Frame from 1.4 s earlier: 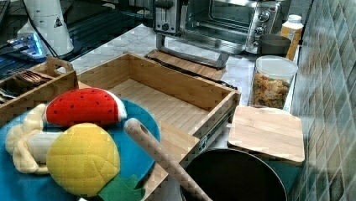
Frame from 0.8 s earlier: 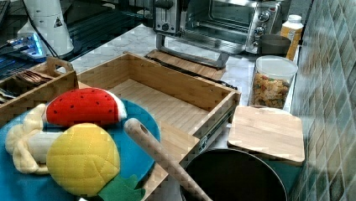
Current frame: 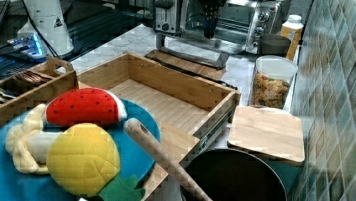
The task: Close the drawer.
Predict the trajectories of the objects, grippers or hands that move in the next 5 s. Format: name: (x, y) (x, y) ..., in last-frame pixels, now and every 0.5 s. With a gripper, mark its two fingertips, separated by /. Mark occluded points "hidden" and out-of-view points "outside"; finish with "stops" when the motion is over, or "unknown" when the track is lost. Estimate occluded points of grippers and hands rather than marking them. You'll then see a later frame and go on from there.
wooden drawer with black handle: (158, 100) (158, 100) (156, 101) (152, 104) (148, 107) (119, 127) (104, 138) (98, 143) stops
black robot gripper: (207, 37)/(211, 38) (201, 55)/(205, 55) (194, 67)/(198, 68) (187, 73)/(191, 74) (180, 79)/(184, 80) (155, 94)/(159, 95) (140, 101)/(145, 102) (135, 104)/(139, 106) stops

